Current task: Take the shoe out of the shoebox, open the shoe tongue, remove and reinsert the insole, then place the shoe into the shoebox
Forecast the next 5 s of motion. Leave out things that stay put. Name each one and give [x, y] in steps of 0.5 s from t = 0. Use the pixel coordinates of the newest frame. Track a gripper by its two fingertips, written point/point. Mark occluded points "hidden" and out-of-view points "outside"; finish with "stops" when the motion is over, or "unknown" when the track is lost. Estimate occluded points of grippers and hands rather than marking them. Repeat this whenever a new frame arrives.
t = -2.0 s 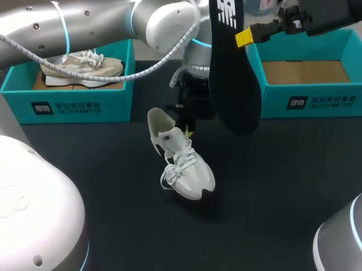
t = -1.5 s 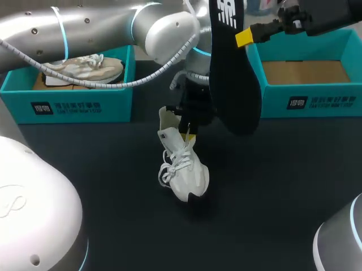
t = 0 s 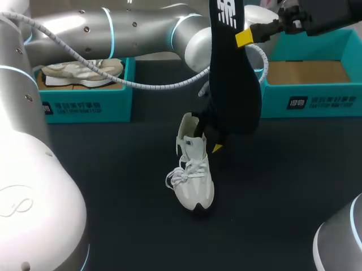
black and blue insole: [232, 63] [232, 63] [232, 63] [234, 57] [238, 51] [247, 44] [248, 39] [237, 42] [222, 45] [209, 47] [205, 54]
robot's left gripper: [210, 150]/[198, 147] [221, 130]/[192, 130] [209, 113]/[179, 117] [209, 109]/[181, 118] [210, 84]/[185, 101] [203, 61]/[186, 83] [193, 42]/[185, 67] [194, 35]/[191, 59] [196, 29]/[198, 53] [195, 30]/[200, 55] [199, 43]/[201, 58]
robot's right gripper: [238, 42]/[238, 42] [238, 42]/[238, 42] [238, 42]/[238, 42] [238, 41]/[238, 41] [249, 24]/[249, 24] [259, 12]/[260, 13] [258, 10]/[258, 11] [245, 16]/[245, 16] [228, 24]/[229, 24] [214, 25]/[214, 25] [210, 35]/[210, 35]

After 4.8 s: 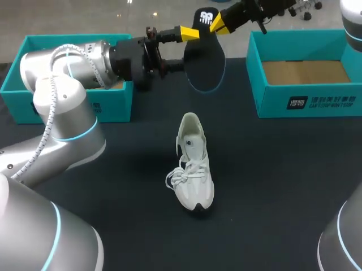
black and blue insole: [205, 53] [204, 56] [203, 56] [199, 58] [197, 58] [197, 58] [197, 58] [197, 58] [197, 58] [194, 50] [192, 43]
robot's left gripper: [198, 36]/[202, 58] [199, 47]/[200, 59] [204, 51]/[204, 53] [201, 53]/[201, 54] [199, 52]/[199, 54] [199, 52]/[199, 54] [199, 52]/[199, 54] [199, 52]/[199, 54] [199, 52]/[199, 54] [196, 43]/[196, 46] [193, 42]/[193, 45]
robot's right gripper: [211, 31]/[211, 31] [211, 35]/[211, 35] [208, 36]/[208, 36] [210, 18]/[220, 36] [234, 9]/[243, 36] [234, 12]/[243, 39] [257, 43]/[269, 63] [270, 38]/[283, 56] stops

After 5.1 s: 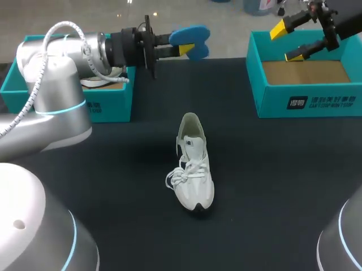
black and blue insole: [192, 41] [192, 33] [194, 34] [197, 39] [196, 41] [202, 46] [207, 49] [211, 52] [214, 55] [215, 56] [217, 56]
robot's left gripper: [193, 41]/[193, 44] [194, 34]/[194, 36] [195, 31]/[195, 32] [198, 31]/[198, 31] [197, 34]/[196, 33] [203, 40]/[203, 38] [209, 42]/[208, 40] [212, 47]/[211, 45] [215, 48]/[214, 46] stops
robot's right gripper: [271, 38]/[284, 57] [271, 38]/[284, 57] [271, 38]/[284, 57] [271, 38]/[284, 57] [271, 38]/[284, 57] [265, 29]/[284, 42] [245, 28]/[275, 32] [238, 26]/[272, 25] [206, 30]/[244, 29] [199, 28]/[237, 29] [199, 28]/[237, 28]

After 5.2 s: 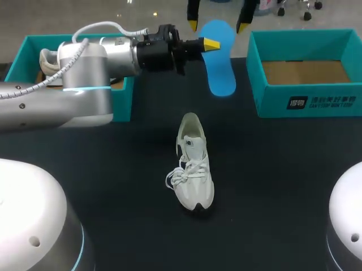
black and blue insole: [218, 56] [216, 57] [213, 58] [212, 57] [209, 57] [208, 57] [207, 57] [204, 57] [203, 55] [202, 50] [202, 45]
robot's left gripper: [219, 49]/[219, 47] [215, 49]/[215, 47] [214, 50]/[214, 48] [211, 48]/[211, 46] [209, 48]/[209, 46] [208, 48]/[208, 46] [208, 48]/[208, 46] [205, 47]/[205, 46] [204, 49]/[204, 48] [205, 47]/[205, 46] [203, 45]/[203, 45]
robot's right gripper: [197, 29]/[235, 31] [204, 13]/[239, 26] [216, 18]/[246, 35] [223, 19]/[248, 41] [233, 24]/[246, 51] [237, 24]/[242, 52] [240, 28]/[238, 54] [247, 36]/[246, 60] stops

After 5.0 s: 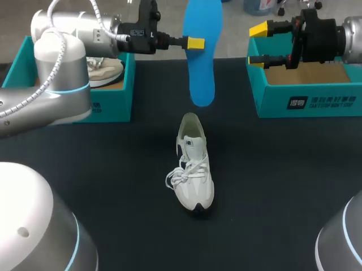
black and blue insole: [202, 45] [203, 38] [201, 37] [197, 36] [193, 42] [192, 38] [194, 43] [201, 47] [210, 45] [215, 41] [217, 39]
robot's left gripper: [203, 45]/[203, 45] [204, 42]/[204, 43] [203, 43]/[203, 45] [200, 41]/[200, 43] [196, 44]/[196, 47] [196, 37]/[196, 39] [196, 41]/[197, 43] [202, 45]/[202, 47] [213, 42]/[213, 44] [217, 39]/[217, 41] [218, 37]/[218, 39]
robot's right gripper: [249, 35]/[248, 59] [249, 35]/[248, 59] [249, 35]/[248, 59] [249, 35]/[248, 59] [249, 35]/[248, 59] [249, 35]/[248, 59] [249, 35]/[248, 59] [243, 32]/[243, 57] [227, 35]/[229, 53] [220, 41]/[221, 52] [219, 46]/[219, 49]

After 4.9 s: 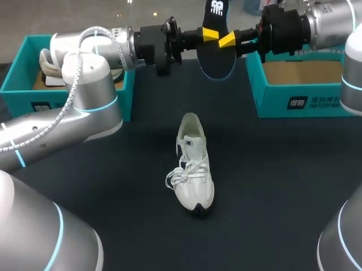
black and blue insole: [217, 39] [218, 39] [216, 36] [213, 33] [208, 30] [204, 28] [196, 38] [199, 58] [199, 62] [193, 72] [192, 82]
robot's left gripper: [218, 37]/[218, 39] [214, 35]/[215, 45] [179, 38]/[180, 61] [151, 43]/[150, 64] [138, 53]/[131, 73] stops
robot's right gripper: [219, 45]/[220, 51] [219, 47]/[220, 48] [221, 44]/[221, 46] [220, 40]/[221, 41] [212, 34]/[212, 34] [207, 32]/[208, 33] [199, 50]/[199, 50] [202, 75]/[203, 75] [203, 76]/[203, 76] [196, 88]/[196, 88] [195, 98]/[196, 97]

